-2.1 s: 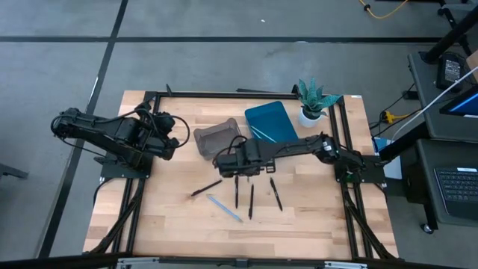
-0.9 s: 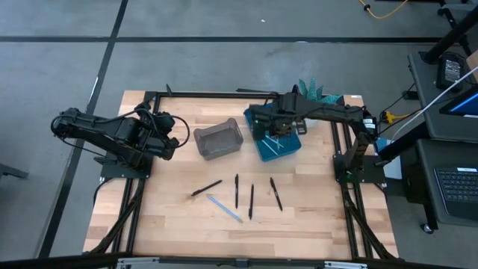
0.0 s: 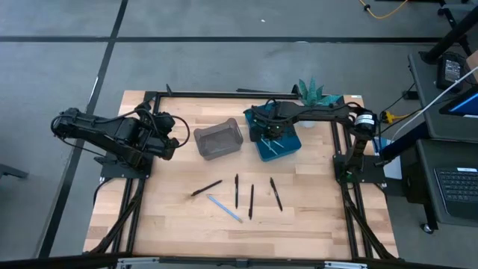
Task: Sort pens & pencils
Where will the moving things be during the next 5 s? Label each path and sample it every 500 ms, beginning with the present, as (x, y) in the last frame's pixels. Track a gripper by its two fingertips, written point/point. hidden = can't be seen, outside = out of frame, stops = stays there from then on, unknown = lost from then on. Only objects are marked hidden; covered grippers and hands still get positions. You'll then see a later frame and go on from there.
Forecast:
light blue pencil: (270, 132) (271, 131) (270, 131) (275, 132) (279, 134) stops
robot's left gripper: (169, 116)/(171, 117) (169, 116)/(171, 117) (169, 116)/(171, 117) (169, 116)/(171, 117) (169, 116)/(171, 117) (169, 116)/(171, 118) (170, 124)/(171, 126) (181, 142)/(182, 143) (193, 169)/(193, 171) (199, 191)/(200, 193) (210, 198)/(210, 200)
robot's right gripper: (268, 140)/(269, 140) (270, 138)/(271, 138) (268, 137)/(270, 137) (264, 137)/(269, 137) (241, 142)/(246, 142) (237, 191)/(242, 190) (218, 205)/(223, 204) (211, 164)/(214, 161) (214, 143)/(216, 139) (222, 132)/(224, 128) (247, 118)/(250, 114)

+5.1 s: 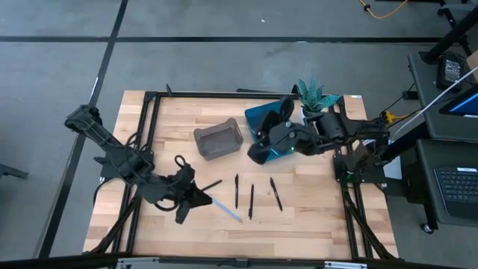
robot's left gripper: (212, 201)/(212, 203) (215, 203)/(216, 205) (221, 199)/(222, 201) (224, 193)/(225, 196) (225, 193)/(225, 195) (220, 201)/(220, 203) (227, 213)/(226, 215) (225, 214)/(224, 216) (222, 213)/(221, 215) (218, 212)/(217, 214) (221, 216)/(220, 219)
robot's right gripper: (248, 123)/(251, 120) (256, 138)/(257, 134) (268, 130)/(270, 126) (274, 133)/(275, 129) (275, 139)/(276, 135) (275, 141)/(277, 137) (277, 142)/(279, 137) (279, 147)/(280, 143) (283, 143)/(285, 139) stops

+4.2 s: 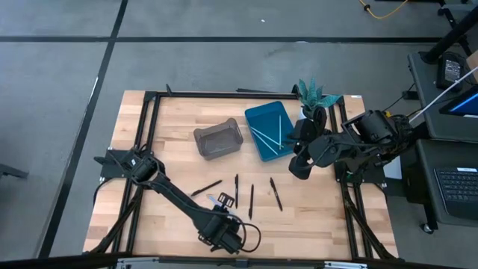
robot's left gripper: (221, 213)/(220, 215) (215, 216)/(214, 218) (224, 216)/(224, 218) (227, 214)/(226, 217) (226, 212)/(224, 219) (221, 214)/(217, 219) (228, 212)/(225, 218) (230, 211)/(227, 216) (230, 211)/(227, 215) (228, 213)/(228, 214) (231, 209)/(230, 211)
robot's right gripper: (283, 143)/(285, 139) (283, 143)/(284, 139) (283, 147)/(284, 143) (283, 148)/(284, 144) (283, 148)/(284, 144) (284, 153)/(285, 149) (284, 151)/(285, 147) (284, 151)/(285, 147) (284, 151)/(285, 147) (284, 151)/(285, 147) (283, 140)/(285, 136)

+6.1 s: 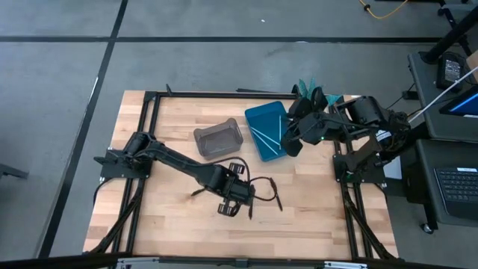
robot's left gripper: (239, 189)/(239, 191) (239, 185)/(239, 185) (238, 186)/(238, 188) (239, 183)/(237, 188) (215, 158)/(214, 162) (192, 126)/(193, 130) (179, 126)/(180, 131) stops
robot's right gripper: (282, 120)/(284, 117) (284, 115)/(286, 112) (286, 115)/(289, 112) (286, 115)/(289, 112) (285, 122)/(287, 118) (270, 168)/(272, 165) (251, 194)/(252, 191) (231, 194)/(231, 191) (241, 182)/(241, 179) (239, 178)/(240, 175) (240, 182)/(241, 177)

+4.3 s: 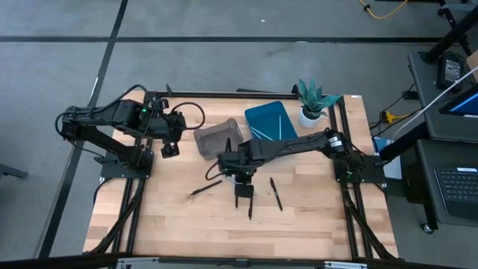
robot's right gripper: (240, 180)/(241, 176) (240, 180)/(241, 177) (241, 183)/(244, 176) (245, 190)/(247, 183) (241, 190)/(243, 184) (239, 192)/(241, 185) (239, 191)/(241, 185) (239, 190)/(241, 183) (240, 189)/(242, 183) stops

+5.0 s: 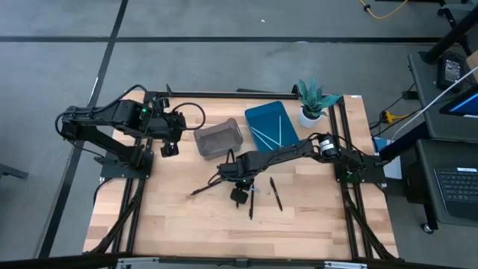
light blue pencil: (242, 183) (244, 177) (250, 156) (254, 138) (256, 129) (258, 124) (263, 126) (267, 128) (268, 130) (268, 133) (269, 135)
robot's left gripper: (179, 125)/(180, 130) (179, 125)/(180, 130) (179, 125)/(180, 130) (179, 125)/(180, 130) (178, 118)/(179, 123) (171, 115)/(172, 120) (168, 113)/(169, 118) stops
robot's right gripper: (243, 186)/(243, 186) (244, 183)/(244, 182) (255, 156)/(255, 155) (257, 138)/(257, 138) (259, 131)/(260, 130) (261, 127)/(262, 126) (281, 136)/(282, 135) (272, 128)/(273, 128) (268, 128)/(269, 128) (270, 134)/(271, 133) (267, 135)/(272, 133)

